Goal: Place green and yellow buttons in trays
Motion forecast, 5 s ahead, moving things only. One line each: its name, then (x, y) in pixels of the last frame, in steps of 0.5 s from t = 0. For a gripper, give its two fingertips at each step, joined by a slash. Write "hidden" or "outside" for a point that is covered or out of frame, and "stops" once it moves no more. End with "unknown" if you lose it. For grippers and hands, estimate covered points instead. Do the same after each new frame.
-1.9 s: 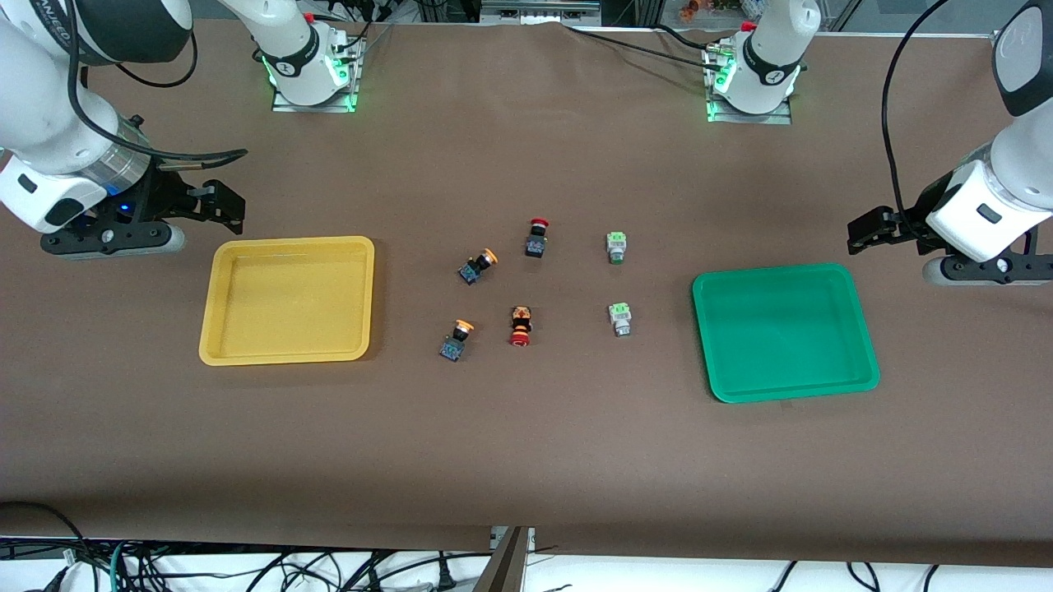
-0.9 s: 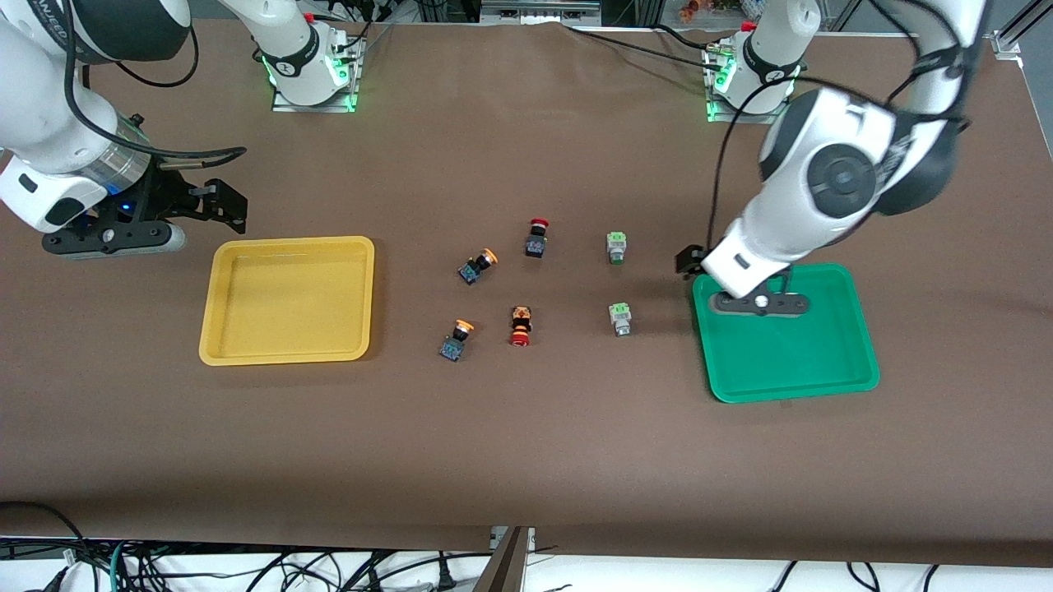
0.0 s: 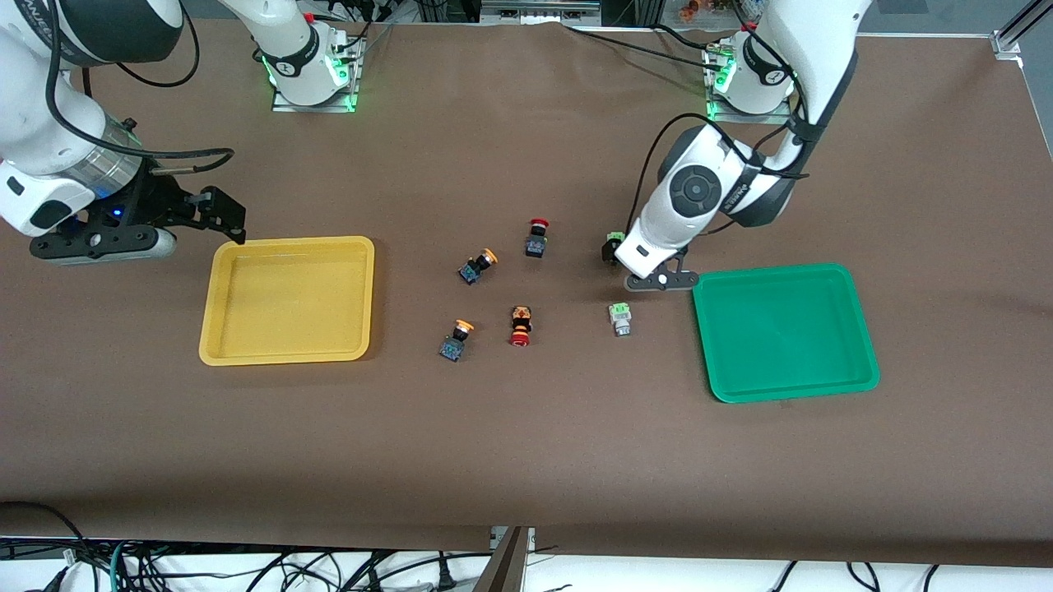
green button: (615, 247) hidden hidden hidden hidden hidden (826, 319) hidden (814, 324) stops
yellow button: (456, 340) (456, 340) (456, 340) (456, 340) (456, 340) (446, 341) (401, 335) (325, 313) (309, 305) hidden (309, 304)
robot's left gripper: (612, 260)/(654, 259) (595, 239)/(635, 238) (599, 239)/(622, 239) (611, 254)/(629, 254) (711, 297)/(731, 299) (790, 306)/(809, 307) (811, 309)/(830, 309) (780, 322)/(823, 324) (679, 316)/(722, 316) (606, 304)/(647, 302) (592, 307)/(631, 305)
robot's right gripper: (178, 248)/(241, 242) (217, 275)/(277, 267) (297, 307)/(348, 301) (402, 319)/(444, 332) (438, 335)/(475, 350) (446, 346)/(466, 354) (402, 347)/(421, 351) (307, 324)/(327, 324) (299, 312)/(320, 312) (297, 312)/(336, 312) (385, 270)/(422, 282)

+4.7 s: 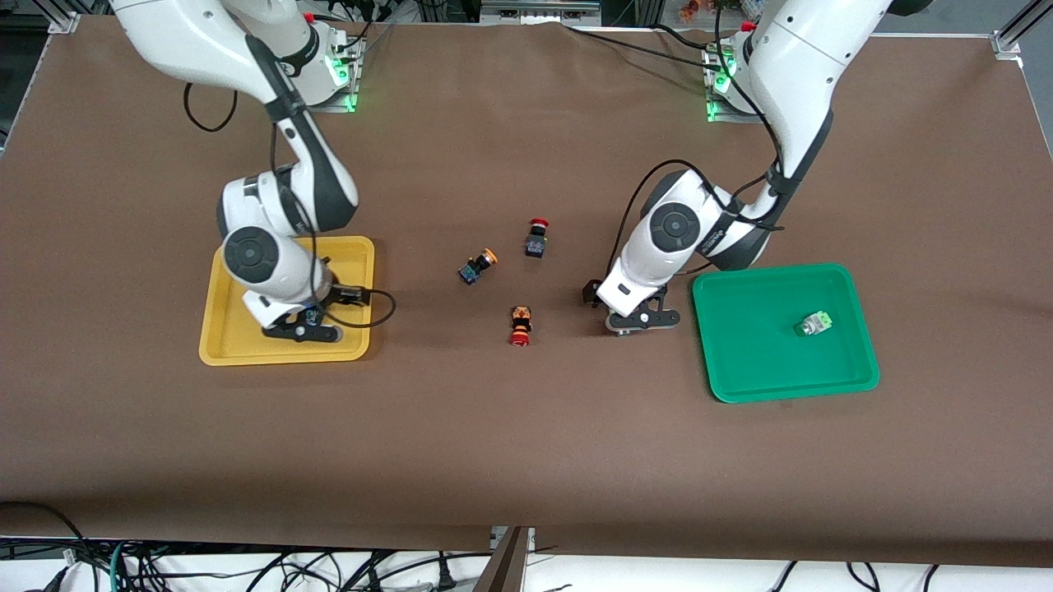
green button: hidden hidden hidden (739, 340) (762, 331) stops
yellow button: (477, 266) (477, 266) (477, 266) (475, 267) (432, 280) (354, 305) (339, 313) (341, 313) (348, 311) stops
robot's left gripper: (594, 303)/(636, 301) (597, 310)/(624, 308) (638, 329)/(658, 328) (738, 326)/(758, 330) (747, 318)/(779, 324) (768, 300)/(819, 306) (820, 264)/(880, 266) (848, 242)/(910, 241) stops
robot's right gripper: (319, 299)/(358, 303) (422, 251)/(457, 267) (457, 249)/(488, 266) (465, 255)/(488, 267) (437, 268)/(453, 275) (336, 300)/(354, 303) (328, 310)/(346, 311) (333, 309)/(350, 310) (334, 307)/(362, 310) (312, 305)/(358, 308) (270, 261)/(323, 261)

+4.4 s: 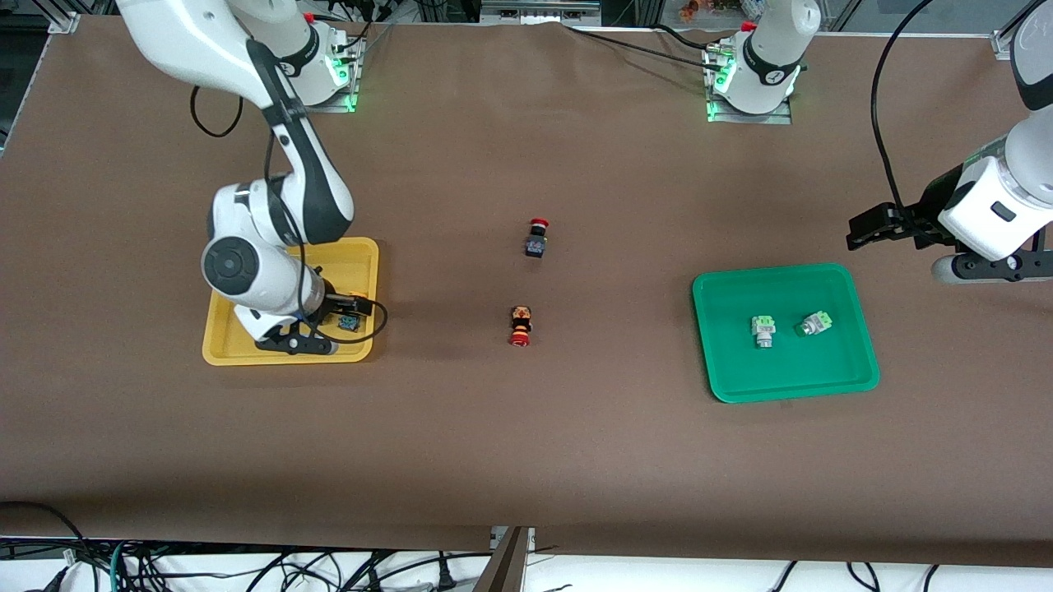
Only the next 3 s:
robot's right gripper: (318, 308)/(362, 311) (281, 275)/(332, 277) (206, 234)/(265, 233) (157, 247)/(219, 244) (166, 256)/(227, 252) stops

